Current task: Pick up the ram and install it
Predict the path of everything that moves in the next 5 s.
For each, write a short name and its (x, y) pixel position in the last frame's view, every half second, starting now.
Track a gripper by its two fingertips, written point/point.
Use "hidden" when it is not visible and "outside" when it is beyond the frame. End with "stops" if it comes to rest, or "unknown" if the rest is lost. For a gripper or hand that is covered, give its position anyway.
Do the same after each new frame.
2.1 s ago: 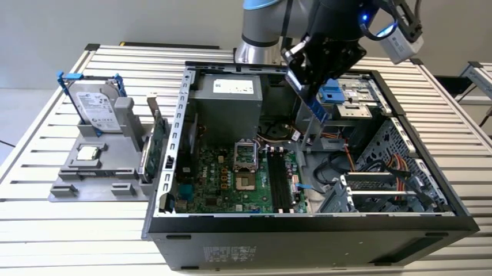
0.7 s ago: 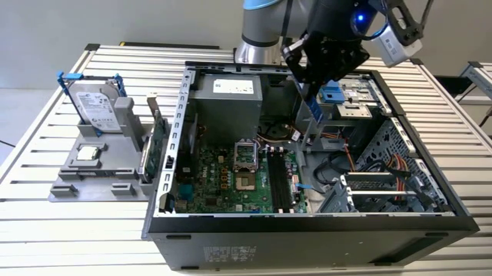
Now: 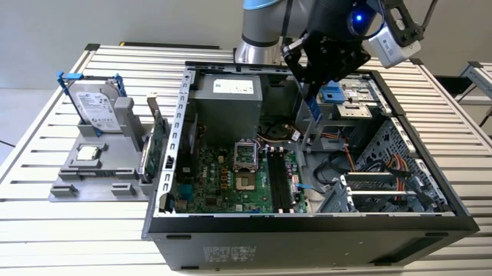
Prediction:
blue RAM stick: (306, 98) (306, 99) (307, 101) (307, 104) (308, 107) (308, 110) (308, 112) stops
gripper: (309, 97)/(309, 97) (309, 98)/(309, 98) (310, 100)/(310, 100) (312, 103)/(312, 103) (312, 105)/(312, 105) (312, 107)/(312, 107) (311, 110)/(311, 110) stops

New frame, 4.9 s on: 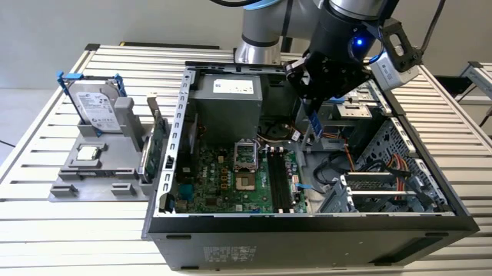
blue RAM stick: (307, 115) (306, 118) (305, 120) (305, 121) (306, 122) (306, 123) (305, 126) (305, 128) stops
gripper: (310, 112)/(310, 112) (309, 115)/(309, 115) (309, 117)/(309, 117) (309, 118)/(309, 118) (309, 119)/(309, 119) (308, 121)/(308, 121) (307, 124)/(307, 124) (307, 125)/(307, 125) stops

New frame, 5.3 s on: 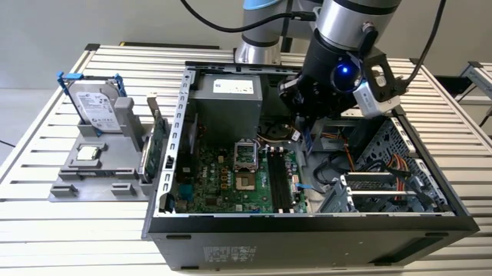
blue RAM stick: (303, 132) (302, 135) (301, 138) (301, 140) (300, 142) (300, 145) (299, 148) (299, 151) (298, 154) (298, 157) (297, 160)
gripper: (305, 128)/(305, 128) (304, 131)/(304, 131) (303, 133)/(303, 133) (302, 135)/(302, 135) (301, 138)/(301, 138) (300, 140)/(300, 140) (299, 143)/(299, 143) (299, 145)/(299, 145) (298, 148)/(298, 148) (298, 151)/(298, 151) (298, 154)/(298, 154)

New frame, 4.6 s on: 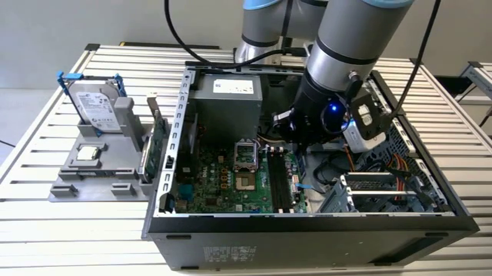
blue RAM stick: (298, 158) (297, 160) (296, 163) (296, 166) (295, 168) (294, 170) (293, 171) (292, 173) stops
gripper: (298, 151)/(298, 151) (298, 154)/(298, 154) (298, 157)/(298, 157) (297, 159)/(297, 159) (297, 162)/(297, 162) (296, 163)/(296, 163) (295, 165)/(295, 165) stops

